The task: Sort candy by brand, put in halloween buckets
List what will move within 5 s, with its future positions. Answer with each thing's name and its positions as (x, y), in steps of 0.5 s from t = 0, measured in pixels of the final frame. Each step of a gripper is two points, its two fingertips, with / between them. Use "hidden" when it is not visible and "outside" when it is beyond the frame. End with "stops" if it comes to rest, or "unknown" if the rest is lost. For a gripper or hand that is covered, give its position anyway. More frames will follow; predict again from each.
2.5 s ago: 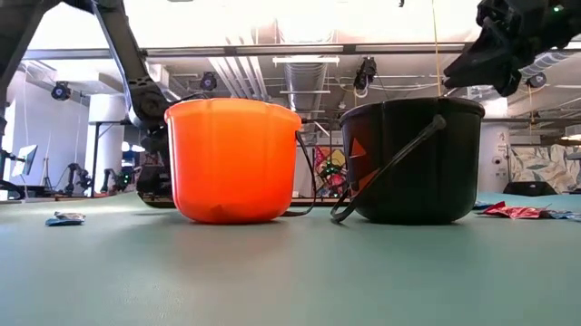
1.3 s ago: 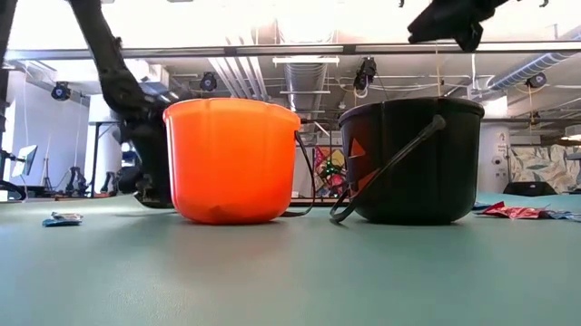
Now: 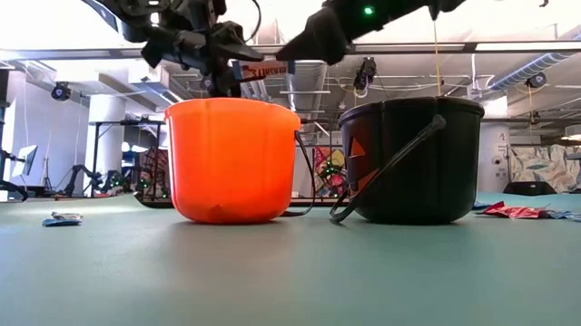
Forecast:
Hershey's chocolate bar: (263, 69) (263, 66) (284, 66) (368, 72) hidden hidden hidden hidden hidden hidden hidden
robot's left gripper: (264, 72)/(262, 60) (269, 64)/(267, 51) (272, 72)/(270, 53) (216, 52)/(213, 31) (211, 7)/outside outside outside outside (196, 4)/outside (190, 5)/outside (191, 4)/outside
robot's right gripper: (290, 53)/(295, 47) (278, 69)/(280, 64) (283, 59)/(284, 59) (408, 77)/(408, 78) (414, 137)/(415, 137) (418, 161)/(419, 161) (419, 157)/(424, 160) (411, 80)/(424, 92) (418, 134)/(436, 136) (429, 176)/(447, 175) (434, 175)/(440, 175)

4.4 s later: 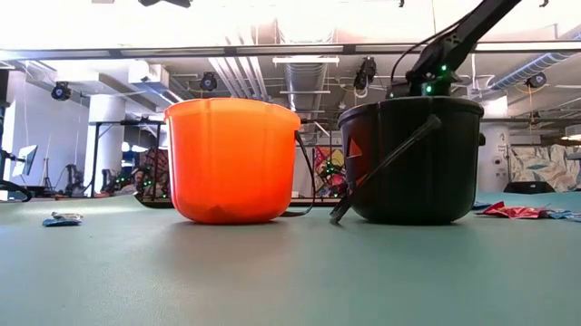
red Skittles packet: hidden hidden hidden hidden (301, 208) (289, 209) (289, 209) (289, 209) (289, 209) (287, 201) (280, 158)
robot's left gripper: (190, 5)/outside (191, 4)/outside (190, 4)/outside (187, 8)/outside (213, 33)/(217, 14) (241, 90)/(250, 78) (268, 150)/(283, 142) (268, 183)/(291, 177) (272, 207)/(295, 205) (274, 213)/(283, 214) (278, 215)/(278, 215)
robot's right gripper: (428, 174)/(445, 173) (433, 175)/(442, 175) (441, 175)/(442, 175) (441, 189)/(441, 189) (361, 191)/(361, 191) (336, 108)/(336, 108) (353, 63)/(353, 63) (364, 69)/(364, 69) (372, 75)/(372, 75) (380, 79)/(380, 79) (381, 71)/(381, 71)

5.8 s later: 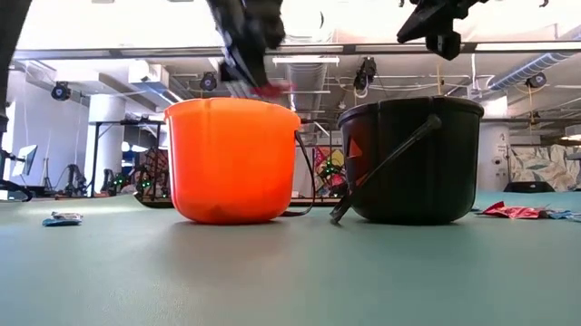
black halloween bucket: (410, 159) (410, 159) (410, 159) (410, 159) (410, 159) (409, 158) (398, 156) (388, 154) (382, 153) (380, 152) (377, 151)
red Skittles packet: (269, 90) (246, 94) hidden hidden hidden hidden hidden hidden hidden hidden hidden
red Skittles packet: (512, 211) (512, 211) (512, 211) (512, 211) (512, 211) (518, 211) (539, 214) (560, 218) (537, 222) (486, 227) (434, 232)
robot's left gripper: (266, 95)/(266, 95) (217, 135)/(217, 135) (209, 160)/(215, 160) (223, 92)/(236, 83) (218, 65)/(232, 54) (218, 40)/(227, 23) (201, 16)/outside outside (153, 2)/outside (136, 65)/(77, 13) (125, 205)/(20, 222)
robot's right gripper: (402, 36)/(402, 36) (401, 40)/(401, 40) (485, 100)/(485, 100) (484, 149)/(484, 149) (499, 170)/(499, 170) (520, 204)/(521, 204) (553, 212)/(553, 212) (569, 213)/(570, 213) (562, 222)/(563, 222) (478, 81)/(477, 81) (407, 113)/(407, 113)

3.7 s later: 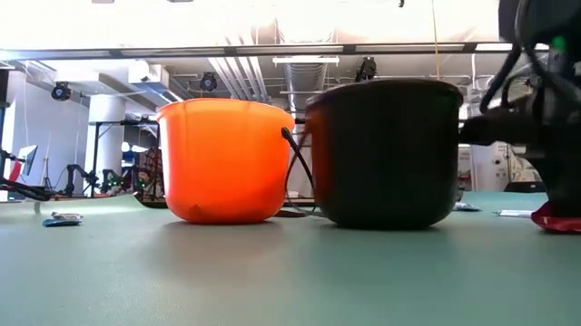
orange halloween bucket: (225, 159) (226, 159) (227, 159) (229, 159) (232, 159) (235, 159) stops
red Skittles packet: (568, 219) (517, 224) (465, 229) (424, 231) (398, 228) (372, 225) (396, 225) (423, 225) (329, 149) (260, 21) hidden
robot's left gripper: outside (151, 2)/outside (138, 111)/(67, 70) (155, 243)/(80, 282) (264, 215)/(267, 242) (309, 207)/(312, 229) (339, 272)/(370, 311) (363, 314)/(365, 317) (299, 170)/(299, 170) (251, 30)/(251, 29) (228, 137)/(228, 137)
robot's right gripper: (574, 219)/(574, 219) (482, 198)/(482, 198) (487, 111)/(487, 111) (398, 126)/(398, 126) (465, 178)/(465, 178) (366, 216)/(366, 215) (366, 208)/(366, 208) (385, 166)/(385, 166) (411, 56)/(411, 57) (393, 56)/(393, 57) outside

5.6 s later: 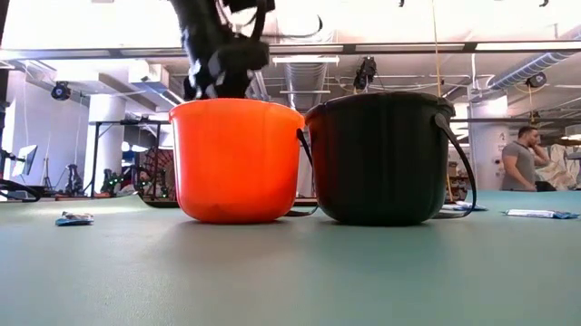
robot's left gripper: (235, 137)/(242, 136) outside outside outside outside outside outside (222, 16)/(224, 15) (260, 117)/(262, 116) (259, 147)/(261, 147) (245, 96)/(248, 96)

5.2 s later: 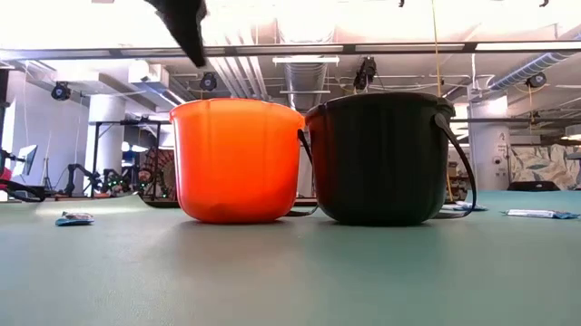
robot's left gripper: (207, 69)/(205, 70) (134, 49)/(134, 36) (90, 26)/(82, 0) (86, 34)/(78, 14) (80, 38)/(72, 23) (75, 39)/(66, 22) (75, 37)/(68, 18) (71, 38)/(64, 18) (75, 37)/(69, 18) (78, 36)/(73, 17) (69, 37)/(62, 17)
robot's right gripper: outside outside outside outside outside outside outside outside outside outside (529, 91)/(507, 106)

